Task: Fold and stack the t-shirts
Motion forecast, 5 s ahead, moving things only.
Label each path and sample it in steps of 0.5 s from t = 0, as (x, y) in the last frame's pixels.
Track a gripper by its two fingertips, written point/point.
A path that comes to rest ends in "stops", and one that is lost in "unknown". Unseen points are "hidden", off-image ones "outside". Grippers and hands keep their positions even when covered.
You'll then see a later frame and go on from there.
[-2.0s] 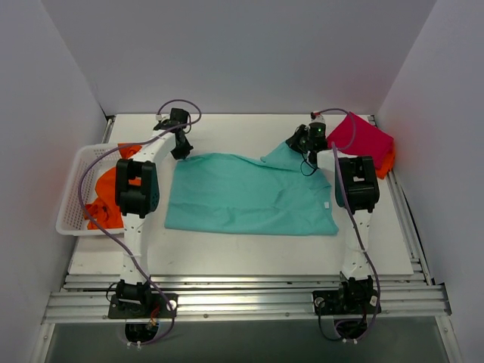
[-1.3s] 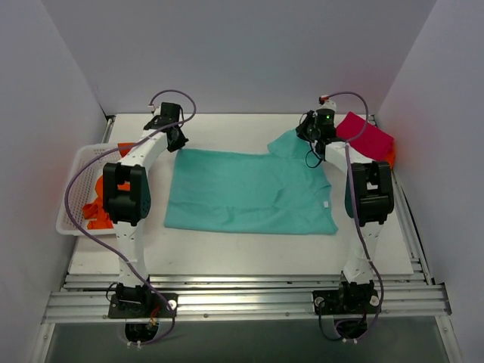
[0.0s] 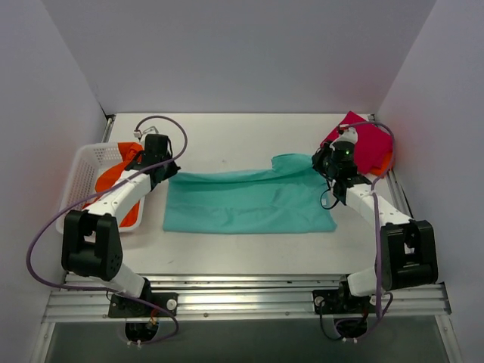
robot's left gripper: (174, 170)/(174, 170) (175, 186)/(175, 186) (166, 197)/(170, 194) (154, 192)/(169, 177) (158, 189)/(172, 177) (160, 189)/(173, 177) (161, 190)/(173, 179) (161, 190)/(173, 180) stops
robot's right gripper: (313, 158)/(313, 158) (318, 180)/(318, 180) (317, 195)/(321, 198) (315, 190)/(326, 197) (295, 172)/(295, 172) (270, 184)/(270, 184) (277, 201)/(277, 201) (275, 162)/(275, 162) (275, 176)/(275, 176) (273, 192)/(273, 192) (273, 197)/(273, 197)

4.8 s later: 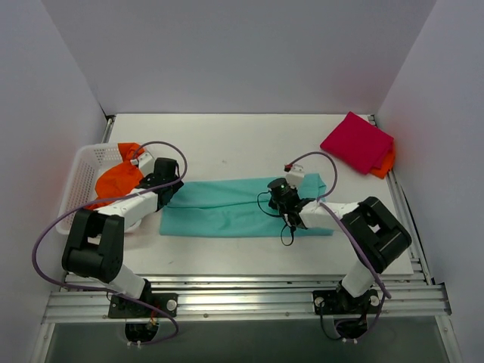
teal t-shirt: (247, 207) (249, 207) (250, 207) (250, 207) (250, 207) (232, 192) (221, 177) stops
robot's left gripper: (164, 192)/(175, 182) (164, 192)/(176, 182) (164, 189)/(176, 179) (166, 188)/(178, 178) (164, 189)/(176, 179) (164, 191)/(176, 181) (166, 189)/(178, 180) (166, 188)/(178, 178) (165, 187)/(177, 177) (161, 183)/(173, 173) (157, 185)/(168, 174)
robot's right gripper: (275, 197)/(275, 197) (272, 195)/(272, 195) (289, 156)/(289, 157) (292, 189)/(298, 191) (291, 200)/(292, 200) (271, 171)/(271, 171) (237, 135)/(254, 139) (247, 118)/(274, 125) (215, 223)/(239, 223) (187, 222)/(210, 223) (193, 221)/(195, 221)

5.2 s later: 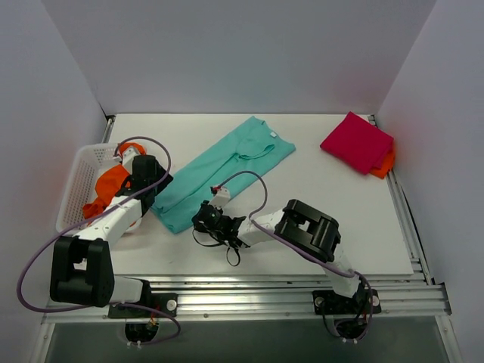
teal t-shirt: (220, 175) (246, 187) (255, 198) (255, 199) (255, 198) (253, 193) stops
robot's left gripper: (157, 185)/(168, 175) (162, 187)/(173, 176) (200, 197)/(214, 191) (221, 169)/(234, 164) (236, 152)/(247, 148) (225, 155)/(235, 150) (221, 122)/(233, 119) (221, 183)/(235, 181) (213, 251)/(226, 250) (212, 257)/(225, 256) (217, 252)/(231, 252)
robot's right gripper: (195, 219)/(195, 219) (259, 228)/(259, 228) (289, 218)/(311, 233) (293, 178)/(293, 178) (276, 156)/(276, 156) (268, 148)/(268, 148) (281, 124)/(293, 129) (286, 192)/(297, 197) (274, 263)/(285, 266) (281, 264)/(290, 267) (283, 252)/(296, 258)

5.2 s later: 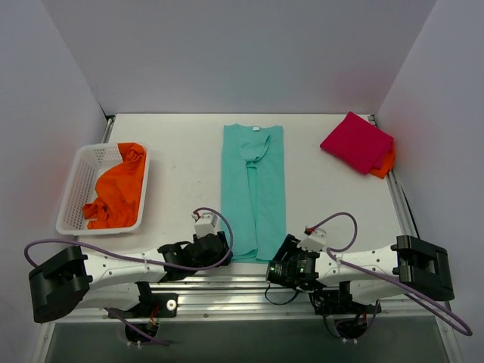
teal t-shirt: (253, 194) (253, 194) (255, 197) (256, 195) (258, 183) (259, 178) (259, 175) (255, 169) stops
robot's left gripper: (218, 254)/(233, 253) (222, 252)/(236, 251) (229, 252)/(229, 252) (229, 245)/(229, 245) (225, 221)/(225, 221) (229, 187)/(229, 187) (233, 165)/(233, 165) (226, 158)/(240, 150) (217, 124)/(232, 117) (205, 207)/(221, 200) (211, 201)/(226, 194)
robot's right gripper: (283, 251)/(296, 257) (278, 251)/(284, 254) (282, 254)/(282, 254) (278, 252)/(278, 252) (289, 222)/(289, 222) (291, 190)/(291, 190) (291, 169)/(291, 169) (278, 141)/(299, 150) (295, 145)/(318, 158) (277, 205)/(298, 214) (267, 200)/(287, 209)

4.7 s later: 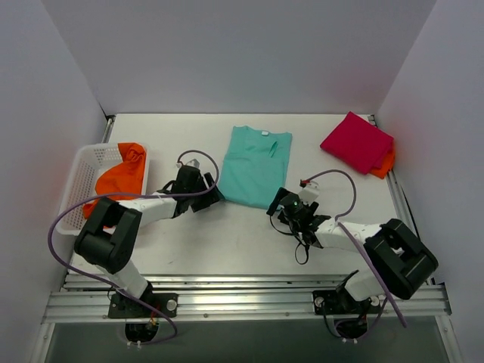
teal t-shirt: (255, 169) (255, 169) (252, 178) (249, 189) (245, 198) (241, 197) (241, 188) (239, 184) (237, 180) (234, 177) (229, 175)
robot's left gripper: (210, 204)/(224, 197) (214, 197)/(228, 190) (226, 189)/(227, 189) (229, 208)/(229, 208) (215, 203)/(215, 203) (215, 188)/(215, 188) (211, 162)/(216, 158) (193, 141)/(208, 126) (181, 151)/(196, 136) (182, 154)/(197, 140) (183, 155)/(198, 141)
robot's right gripper: (272, 206)/(293, 214) (265, 197)/(282, 204) (274, 204)/(274, 204) (279, 212)/(279, 212) (282, 208)/(282, 208) (282, 192)/(282, 192) (269, 156)/(284, 163) (280, 135)/(302, 146) (273, 180)/(294, 190) (256, 177)/(275, 186) (239, 172)/(251, 177)

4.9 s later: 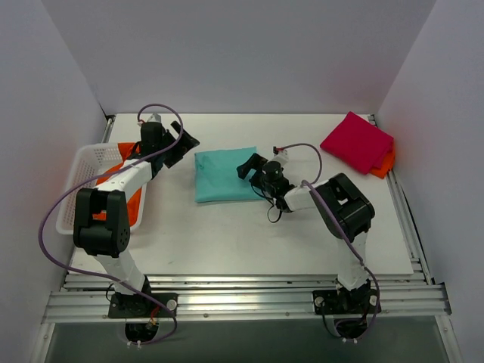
teal t-shirt: (229, 175) (229, 170) (259, 144) (295, 133) (319, 131) (338, 132) (357, 133) (361, 137) stops
robot's right gripper: (239, 170)/(255, 178) (246, 176)/(246, 176) (272, 117)/(272, 117) (317, 122)/(317, 122) (344, 119)/(344, 119) (365, 131)/(365, 131) (386, 131)/(386, 131) (390, 142)/(391, 142) (375, 146)/(390, 164) (373, 106)/(380, 114) (335, 144)/(335, 144)

